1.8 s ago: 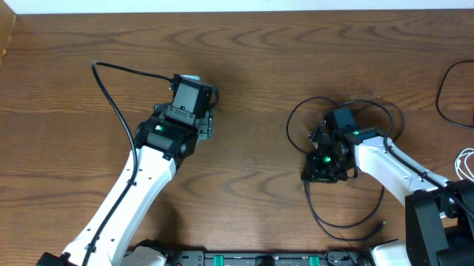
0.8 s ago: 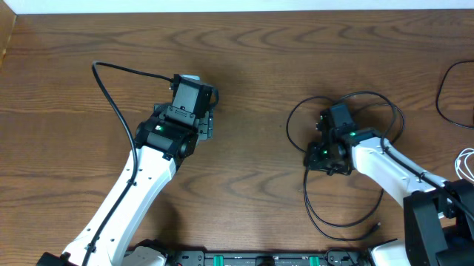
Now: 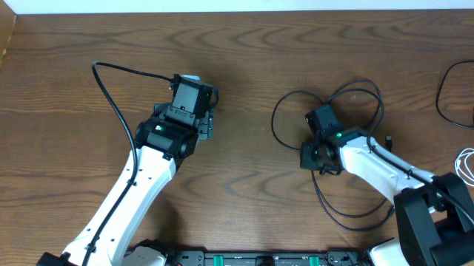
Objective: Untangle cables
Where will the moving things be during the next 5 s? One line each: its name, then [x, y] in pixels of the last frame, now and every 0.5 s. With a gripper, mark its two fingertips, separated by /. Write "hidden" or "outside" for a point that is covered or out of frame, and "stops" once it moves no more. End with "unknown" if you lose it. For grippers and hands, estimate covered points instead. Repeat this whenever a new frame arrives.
black cable: [337, 157] [349, 123] [361, 90] [396, 109] [404, 111] [409, 118] [412, 122] stops
robot's right gripper: [310, 162]/[310, 162] [343, 76]/[343, 76] [437, 30]/[437, 30] outside outside outside outside [376, 70]/[410, 85] [305, 119]/[338, 121] [308, 140]/[342, 140] [322, 146]/[330, 146]

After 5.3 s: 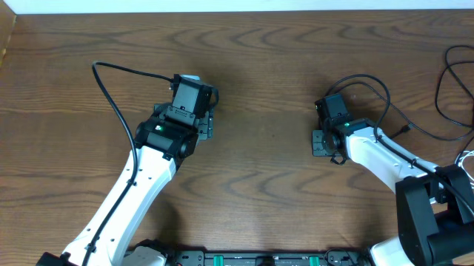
robot's right gripper: [323, 145]/[328, 145] [302, 144]/[317, 141] [306, 126]/[331, 121] [311, 131]/[334, 126] [313, 140]/[335, 135] [323, 139]/[325, 138] [324, 138]/[324, 138] [350, 92]/[350, 92] [345, 95]/[372, 93] [319, 127]/[345, 123] [319, 135]/[331, 132]

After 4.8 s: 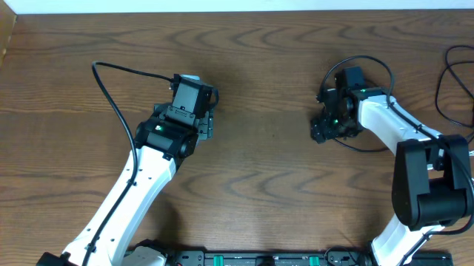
black cable: [413, 125] [413, 126] [414, 124] [423, 115] [431, 105] stops
robot's right gripper: [314, 136]/[336, 130] [325, 134]/[325, 134] [325, 134]/[325, 134] [368, 89]/[368, 89] outside outside [403, 74]/[437, 81] [360, 88]/[389, 86] [353, 93]/[381, 91] [351, 97]/[379, 93] [357, 98]/[376, 95]

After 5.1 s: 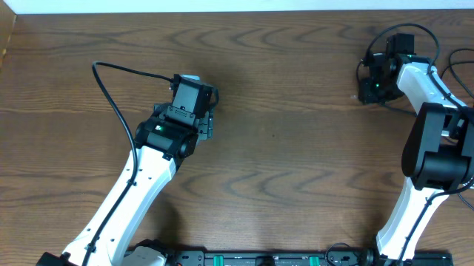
black cable: [429, 105] [430, 108] [433, 110] [444, 119] [455, 128] stops
robot's right gripper: [360, 97]/[374, 96] [367, 97]/[367, 97] [375, 95]/[375, 95] [465, 49]/[465, 49] outside outside outside [436, 86]/outside [344, 85]/[381, 80] [325, 92]/[361, 83] [325, 92]/[361, 83]

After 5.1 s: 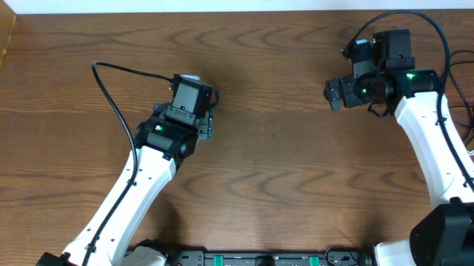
robot's left gripper: [167, 114]/[200, 116] [167, 114]/[200, 116] [167, 114]/[200, 116] [166, 116]/[199, 118] [156, 128]/[190, 127] [135, 125]/[169, 120] [132, 135]/[166, 133] [139, 148]/[171, 147] stops

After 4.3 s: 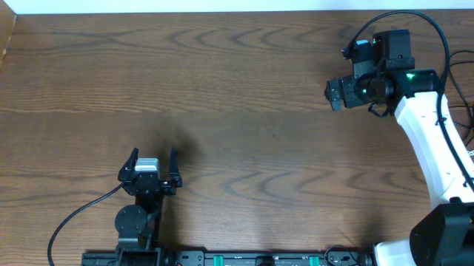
robot's right gripper: [326, 93]/[362, 84] [326, 93]/[362, 84] [326, 93]/[362, 84] [326, 93]/[362, 84] [326, 93]/[362, 84] [326, 93]/[362, 84] [326, 93]/[362, 84] [326, 96]/[362, 87] [331, 103]/[368, 93] [333, 123]/[372, 112] [338, 150]/[379, 137]

